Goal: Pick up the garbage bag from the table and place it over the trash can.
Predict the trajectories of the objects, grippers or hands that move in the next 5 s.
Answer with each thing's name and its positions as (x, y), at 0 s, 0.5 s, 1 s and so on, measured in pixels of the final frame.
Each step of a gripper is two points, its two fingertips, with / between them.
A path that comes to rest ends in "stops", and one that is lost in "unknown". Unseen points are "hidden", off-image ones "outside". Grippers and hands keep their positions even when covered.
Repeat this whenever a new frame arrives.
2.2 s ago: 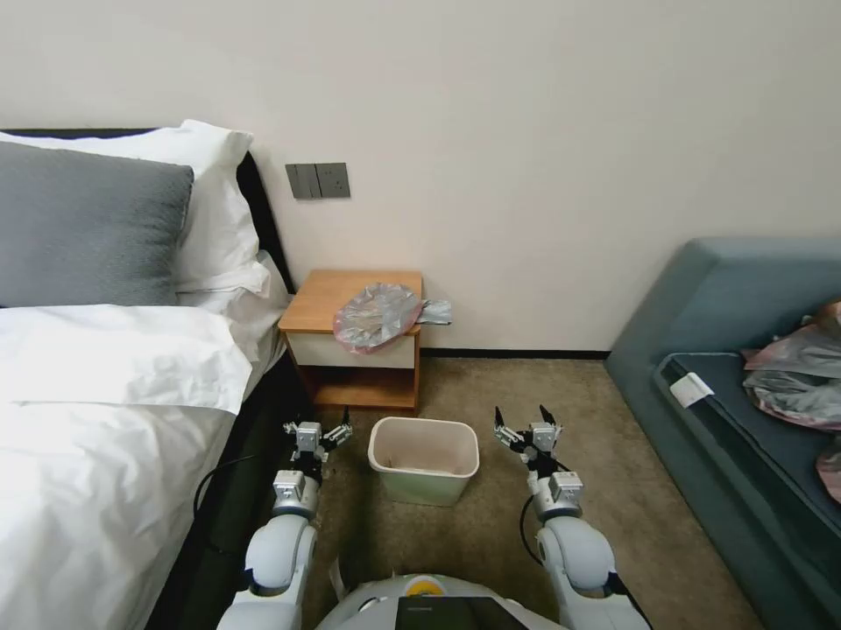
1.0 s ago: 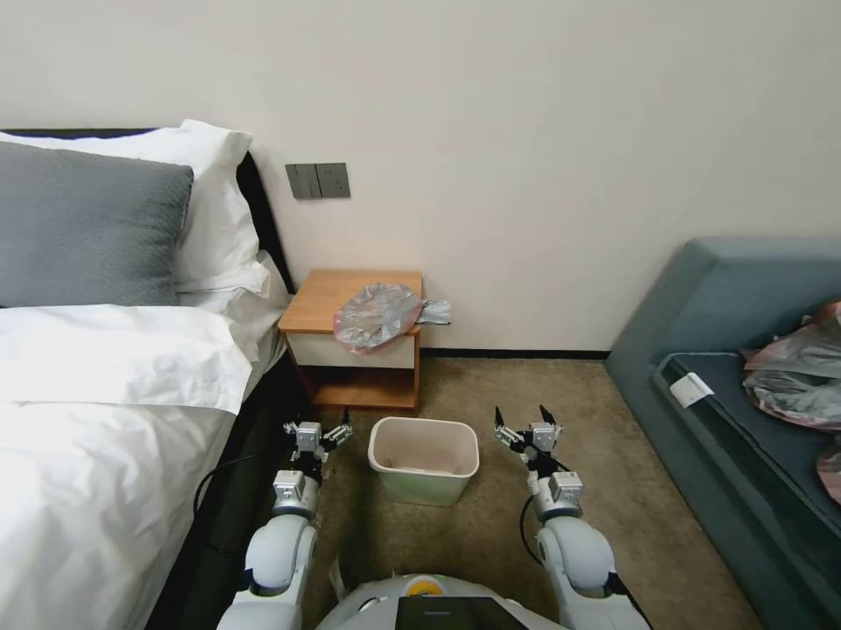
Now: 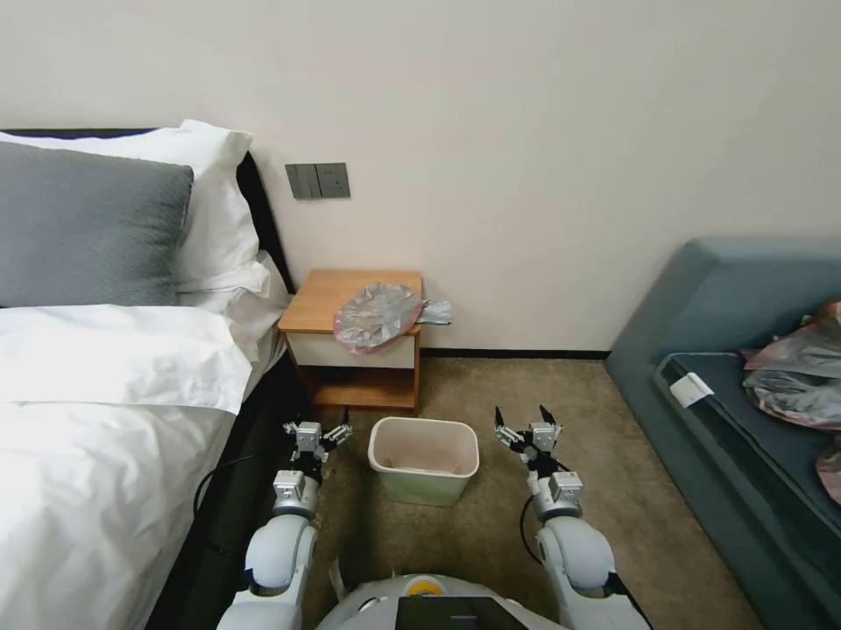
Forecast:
gray plastic garbage bag: (384, 316) (384, 316) (384, 316) (384, 316) (384, 316) (384, 316) (384, 316) (384, 317) (385, 317) (386, 318) (379, 358)
robot's left gripper: (305, 404)/(348, 406) (299, 390)/(342, 389) (286, 363)/(331, 360) (291, 365)/(335, 362) (299, 368)/(342, 365) (301, 373)/(343, 369) (301, 373)/(342, 368) (302, 372)/(343, 368) (300, 373)/(342, 368) (286, 371)/(328, 363) (281, 359)/(323, 349)
robot's right gripper: (540, 407)/(497, 408) (563, 399)/(515, 399) (592, 388)/(534, 391) (570, 340)/(519, 361) (524, 324)/(495, 353) (475, 310)/(458, 341) (447, 299)/(436, 330) (436, 305)/(431, 320) (435, 312)/(434, 312) (435, 312)/(435, 312) (429, 345)/(429, 345)

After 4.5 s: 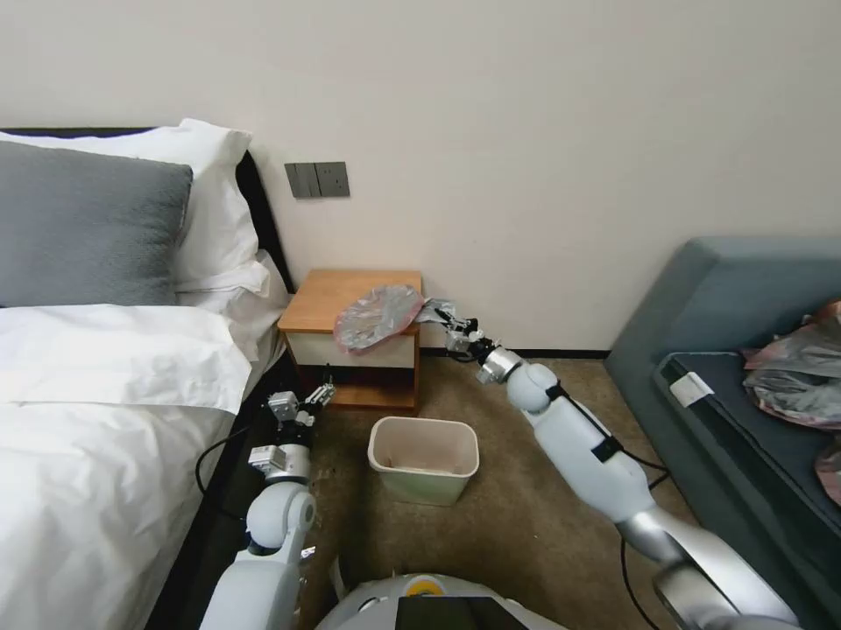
gray plastic garbage bag: (386, 318) (379, 358) (372, 397) (371, 431) (373, 445) (374, 448) (375, 448) (376, 448) (376, 448) (380, 449) (384, 450)
robot's left gripper: (286, 371)/(328, 363) (281, 359)/(323, 349) (282, 358)/(323, 349) (285, 359)/(326, 349) (287, 358)/(328, 349) (290, 359)/(331, 349) (301, 369)/(341, 364) (339, 388)/(379, 387) (342, 423)/(381, 423) (354, 436)/(391, 431) (342, 436)/(378, 428)
robot's right gripper: (435, 312)/(435, 312) (429, 345)/(429, 345) (421, 384)/(421, 384) (424, 423)/(424, 423) (430, 433)/(426, 440) (452, 425)/(438, 453) (486, 412)/(464, 452) (488, 410)/(463, 448) (485, 415)/(459, 453) (486, 419)/(459, 456) (484, 423)/(458, 461)

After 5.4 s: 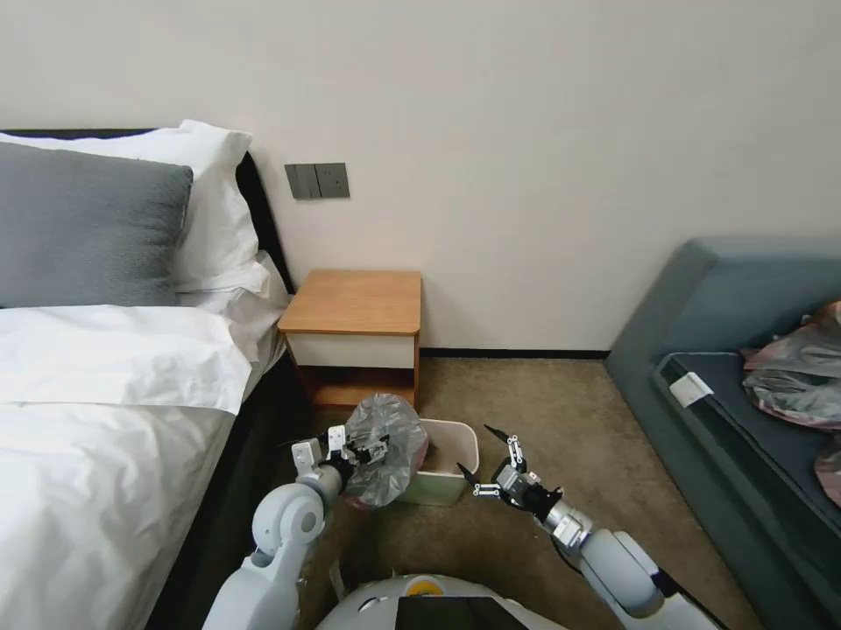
gray plastic garbage bag: (385, 450) (386, 450) (388, 450) (391, 449) (389, 446) (387, 445) (385, 436) (385, 421) (383, 414) stops
pale green trash can: (423, 459) (423, 459) (423, 459) (423, 459) (423, 460) (419, 461) (417, 445) (418, 420) (417, 413) stops
robot's left gripper: (354, 442)/(388, 435) (358, 440)/(391, 430) (352, 441)/(384, 433) (362, 439)/(393, 434) (369, 441)/(381, 439) (370, 442)/(374, 442) (364, 429)/(368, 428) (359, 407)/(364, 406) (358, 402)/(363, 402) stops
robot's right gripper: (485, 428)/(458, 465) (484, 428)/(457, 465) (483, 430)/(456, 466) (484, 431)/(457, 468) (485, 430)/(457, 467) (485, 430)/(458, 467) (483, 399)/(443, 425) (449, 374)/(411, 392) (433, 367)/(403, 391) (412, 363)/(385, 387) (403, 372)/(390, 383)

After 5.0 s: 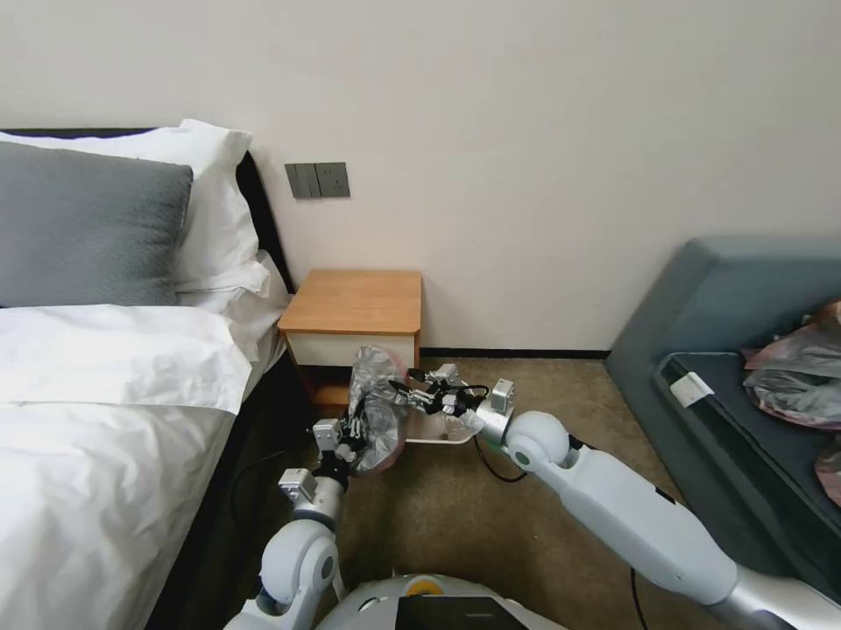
gray plastic garbage bag: (381, 409) (380, 407) (385, 404) (398, 410) (401, 405) (397, 401) (393, 394) (393, 388) stops
pale green trash can: (417, 409) (414, 404) (413, 406) (410, 404) (407, 400) (401, 397) (397, 391) (396, 385) stops
robot's left gripper: (358, 400)/(362, 399) (356, 397)/(361, 396) (355, 397)/(359, 397) (353, 398)/(358, 397) (351, 393)/(355, 392) (345, 392)/(350, 391) (341, 392)/(346, 391) (341, 383)/(346, 382) stops
robot's right gripper: (403, 372)/(390, 383) (397, 379)/(397, 379) (418, 368)/(418, 368) (447, 363)/(447, 363) (465, 365)/(464, 365) (475, 356)/(461, 371) (467, 351)/(428, 365) (458, 384)/(423, 378) (444, 388)/(409, 383) (446, 385)/(411, 378) (432, 388)/(405, 384)

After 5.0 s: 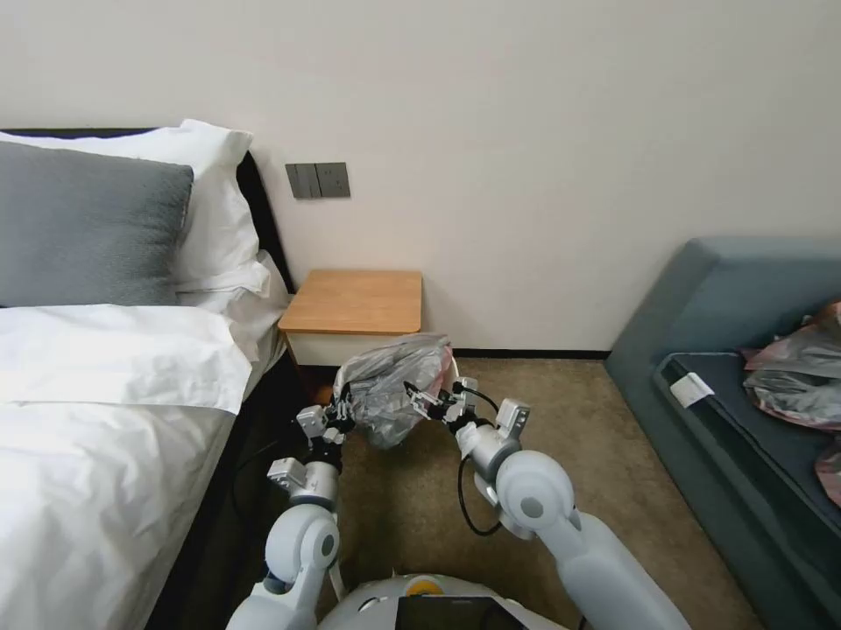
gray plastic garbage bag: (393, 386) (393, 383) (395, 379) (397, 376) (400, 374) (402, 374) (406, 374) (411, 373) stops
robot's right gripper: (432, 388)/(405, 384) (420, 388)/(412, 387) (427, 384)/(427, 384) (440, 380)/(440, 380) (461, 379)/(461, 379) (475, 379)/(460, 382) (494, 370)/(452, 386) (504, 342)/(476, 335) (494, 361)/(473, 354) (485, 358)/(467, 351) (477, 352)/(469, 349)

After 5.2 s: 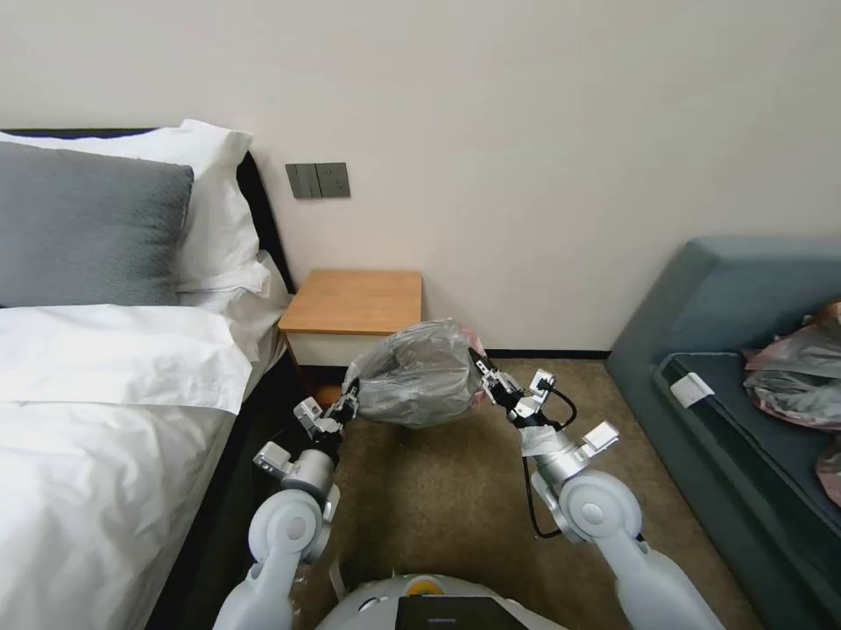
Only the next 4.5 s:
gray plastic garbage bag: (415, 374) (419, 374) (424, 373) (430, 371) (435, 370) (430, 374) (423, 377) (417, 374) (406, 387) (402, 392)
pale green trash can: (411, 383) (415, 385) (422, 381) (427, 377) (432, 374) (421, 384) (409, 391) (409, 386) (403, 392) (402, 394)
robot's right gripper: (475, 351)/(472, 350) (477, 348)/(477, 348) (486, 350)/(486, 350) (497, 360)/(496, 360) (506, 369)/(506, 369) (524, 364)/(513, 367) (546, 362)/(510, 375) (558, 365)/(514, 385) (523, 310)/(478, 340) (441, 352)/(434, 365)

